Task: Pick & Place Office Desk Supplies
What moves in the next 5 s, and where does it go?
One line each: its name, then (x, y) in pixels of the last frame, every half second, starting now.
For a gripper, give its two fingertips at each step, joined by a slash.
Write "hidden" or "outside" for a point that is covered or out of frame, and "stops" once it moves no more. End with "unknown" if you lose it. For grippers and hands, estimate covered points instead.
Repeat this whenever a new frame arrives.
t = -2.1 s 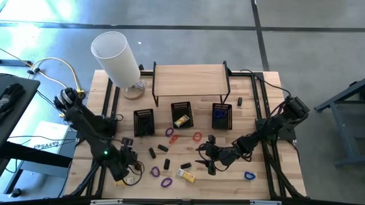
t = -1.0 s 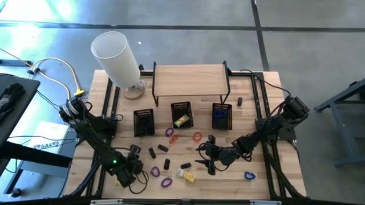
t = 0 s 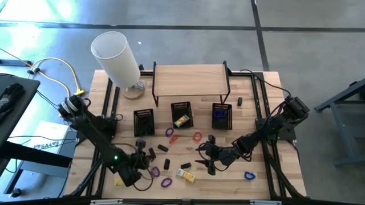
robot's left gripper: (152, 156)/(152, 157) (152, 127)/(152, 127) (143, 120)/(144, 120) (143, 122)/(144, 123) (143, 120)/(145, 124) (143, 126)/(145, 130) (149, 135)/(150, 139) (151, 137)/(152, 141) stops
robot's right gripper: (195, 161)/(195, 151) (195, 161)/(196, 151) (195, 161)/(196, 151) (195, 161)/(196, 151) (195, 161)/(196, 151) (199, 170)/(197, 160) (223, 191)/(223, 185) (237, 183)/(242, 180) (243, 176)/(247, 175) stops

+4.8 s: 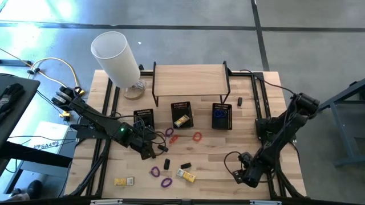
robot's right gripper: (242, 179)/(249, 177) (242, 177)/(248, 174) (243, 176)/(248, 173) (246, 173)/(246, 172) (244, 165)/(244, 164) (234, 143)/(234, 143) (220, 116)/(220, 116) (217, 111)/(218, 111) (219, 118)/(220, 117) (220, 119)/(223, 114) (212, 138)/(213, 132)

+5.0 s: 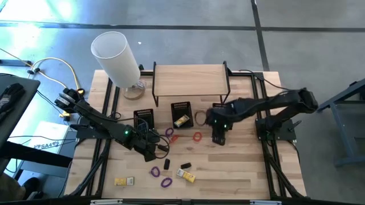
robot's right gripper: (212, 138)/(213, 132) (200, 147)/(199, 141) (199, 144)/(198, 138) (197, 143)/(196, 137) (197, 143)/(196, 137) (197, 141)/(197, 139) (197, 140)/(197, 140) (210, 142)/(210, 142) (223, 132)/(223, 131) (220, 118)/(220, 118) (220, 120)/(220, 120)

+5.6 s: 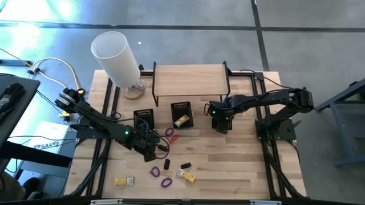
robot's right gripper: (220, 122)/(221, 121) (220, 123)/(221, 119) (220, 122)/(222, 118) (230, 123)/(233, 119) (239, 111)/(243, 109) (243, 100)/(248, 99) (240, 99)/(245, 99) (240, 100)/(244, 100) (237, 103)/(242, 103) (239, 104)/(241, 104) (243, 101)/(243, 101)

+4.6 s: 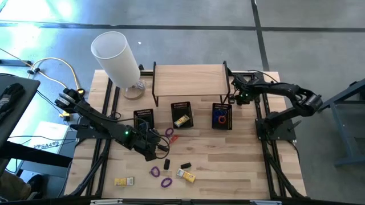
black eraser: (240, 101) (240, 98) (237, 95) (224, 103) (208, 123) (200, 135) (197, 141) (193, 146) (192, 144) (191, 142) (190, 141)
robot's left gripper: (158, 139)/(159, 143) (158, 139)/(159, 143) (159, 139)/(160, 143) (161, 140)/(162, 144) (164, 141)/(165, 145) (167, 140)/(169, 149) (179, 139)/(181, 149) (183, 135)/(185, 145) (186, 133)/(187, 143) (190, 134)/(192, 144) (192, 134)/(193, 143)
robot's right gripper: (240, 104)/(240, 104) (245, 99)/(245, 99) (241, 92)/(241, 92) (221, 103)/(221, 103) (204, 128)/(204, 128) (200, 138)/(200, 138) (197, 145)/(197, 145) (193, 148)/(193, 148) (190, 144)/(190, 144) stops

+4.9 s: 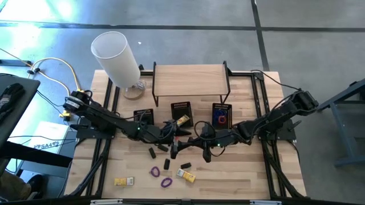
black eraser: (190, 141) (190, 141) (190, 141) (190, 141) (190, 141) (190, 141) (177, 134) (157, 119) hidden hidden hidden
robot's left gripper: (192, 133)/(193, 143) (192, 134)/(194, 144) (193, 136)/(194, 142) (193, 138)/(194, 140) (193, 139)/(193, 139) (193, 139)/(193, 139) (180, 130)/(180, 130) (160, 115)/(160, 115) (146, 113)/(146, 113) (142, 120)/(142, 120) (146, 123)/(146, 123)
robot's right gripper: (189, 143)/(189, 143) (190, 143)/(190, 143) (190, 143)/(190, 143) (190, 143)/(190, 143) (190, 146)/(190, 145) (191, 153)/(190, 144) stops

